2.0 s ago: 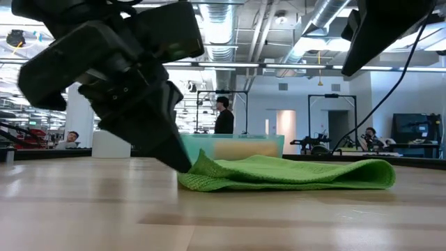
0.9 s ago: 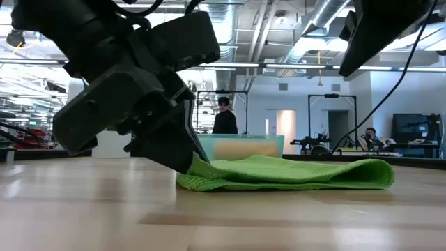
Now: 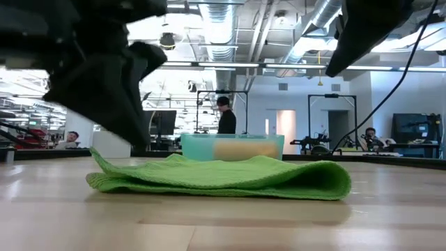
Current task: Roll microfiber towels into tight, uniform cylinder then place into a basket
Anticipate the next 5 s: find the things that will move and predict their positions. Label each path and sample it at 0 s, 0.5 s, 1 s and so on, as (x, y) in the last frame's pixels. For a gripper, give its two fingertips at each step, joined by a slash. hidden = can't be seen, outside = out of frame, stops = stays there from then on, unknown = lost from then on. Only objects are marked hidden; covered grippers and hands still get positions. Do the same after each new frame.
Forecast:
robot's left gripper: (150, 141)/(150, 141) (159, 16)/(159, 16) outside outside (51, 0)/(51, 0) (81, 85)/(64, 87) (133, 86)/(108, 88) (142, 115)/(113, 121) (139, 166)/(105, 182) (137, 178)/(111, 197) (124, 191)/(122, 192)
robot's right gripper: (330, 74)/(330, 75) (306, 11)/(304, 13) outside outside outside outside outside/(338, 16) (332, 155)/(297, 141) (350, 201)/(311, 183) (329, 199)/(305, 188) (330, 198)/(327, 197)

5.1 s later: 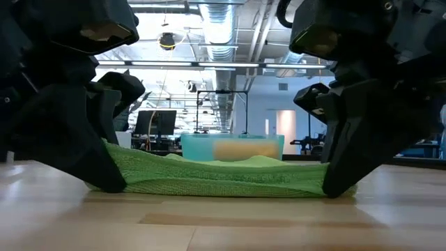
green microfiber towel: (223, 177) (251, 148) (246, 106) (232, 111) (225, 138) (229, 151) (236, 157) (243, 163) (245, 166) stops
robot's left gripper: (123, 190)/(121, 191) (109, 160)/(108, 160) (98, 65)/(97, 65) (122, 39)/(122, 39) (164, 88)/(164, 88) (176, 105)/(176, 105) (176, 111)/(176, 112) (171, 115)/(169, 120) (170, 117)/(168, 121) (177, 123)/(175, 127) (182, 143)/(180, 146)
robot's right gripper: (335, 198)/(333, 197) (376, 136)/(372, 136) (402, 29)/(394, 33) (348, 56)/(345, 56) (310, 108)/(309, 108) (308, 138)/(308, 138) (304, 140)/(304, 140) (293, 141)/(294, 140) (295, 145)/(298, 140) (340, 138)/(339, 131) (334, 115)/(333, 114)

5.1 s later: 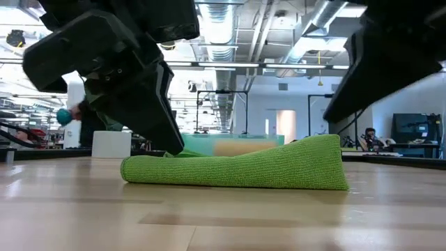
green microfiber towel: (244, 168) (245, 170) (246, 172) (252, 173) (253, 173) (236, 172) (227, 171) (228, 172) (233, 173) (239, 174) (242, 175)
robot's left gripper: (182, 143)/(181, 146) (183, 142)/(181, 146) (181, 144)/(179, 147) (203, 137)/(202, 138) (194, 190)/(193, 192) (175, 186)/(175, 187) (166, 158)/(165, 159) (163, 159)/(161, 161) (168, 155)/(157, 163) (182, 122)/(172, 130) (174, 144)/(167, 152)
robot's right gripper: (326, 120)/(326, 119) (289, 129)/(289, 129) (311, 174)/(311, 174) (314, 178)/(314, 177) (320, 180)/(320, 179) (321, 180)/(321, 180) (324, 182)/(323, 181) (325, 182)/(325, 182) (326, 183)/(326, 182) (333, 181)/(332, 180) (336, 182)/(335, 181)

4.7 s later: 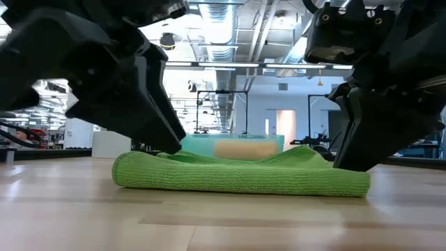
robot's left gripper: (183, 132)/(178, 144) (172, 152)/(168, 158) (160, 180)/(159, 183) (161, 178)/(155, 189) (162, 175)/(157, 187) (156, 102)/(148, 110) (112, 55)/(90, 60) (49, 107)/(19, 118) (86, 74)/(59, 69) (131, 94)/(114, 90) (140, 117)/(118, 113)
robot's right gripper: (336, 181)/(335, 181) (337, 182)/(336, 181) (341, 184)/(339, 183) (352, 193)/(345, 187) (371, 125)/(361, 125) (397, 51)/(374, 59) (380, 63)/(351, 69) outside outside (360, 15)/(342, 25) (334, 37)/(322, 47)

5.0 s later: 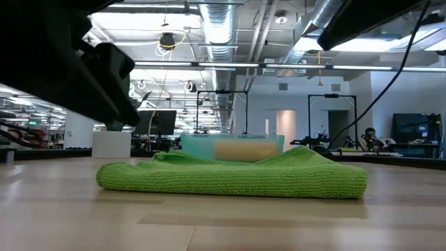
green microfiber towel: (236, 176) (236, 176) (236, 176) (235, 176) (233, 176) (231, 176) (230, 176) (227, 177) (219, 180) (225, 185) (220, 177)
robot's left gripper: (140, 117)/(118, 113) (145, 129)/(119, 131) (142, 162)/(115, 176) (146, 166)/(124, 180) (140, 172)/(118, 184) (137, 174)/(119, 183) (136, 175)/(121, 181) (130, 179)/(115, 184) (80, 198)/(71, 197) outside outside
robot's right gripper: (334, 37)/(322, 47) (346, 115)/(326, 113) (353, 130)/(331, 126) (339, 135)/(313, 127) (330, 143)/(304, 136) (331, 142)/(307, 137) (338, 157)/(316, 150) (342, 219)/(325, 200) (365, 225)/(360, 221) outside outside

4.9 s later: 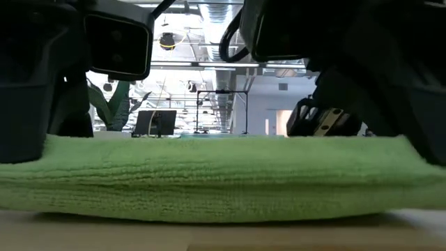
green microfiber towel: (220, 177) (221, 176) (222, 178) (214, 191) (218, 179) (218, 176) (214, 176) (214, 171) (220, 168) (191, 200) (188, 198)
robot's left gripper: outside outside outside outside outside (74, 115)/outside (98, 59)/outside (77, 192)/outside outside outside outside
robot's right gripper: outside outside outside outside (407, 132)/(403, 136) (408, 133)/(405, 136) (386, 136)/(382, 140) (394, 136)/(389, 141) outside (417, 232)/(414, 235) (379, 218)/(378, 222)

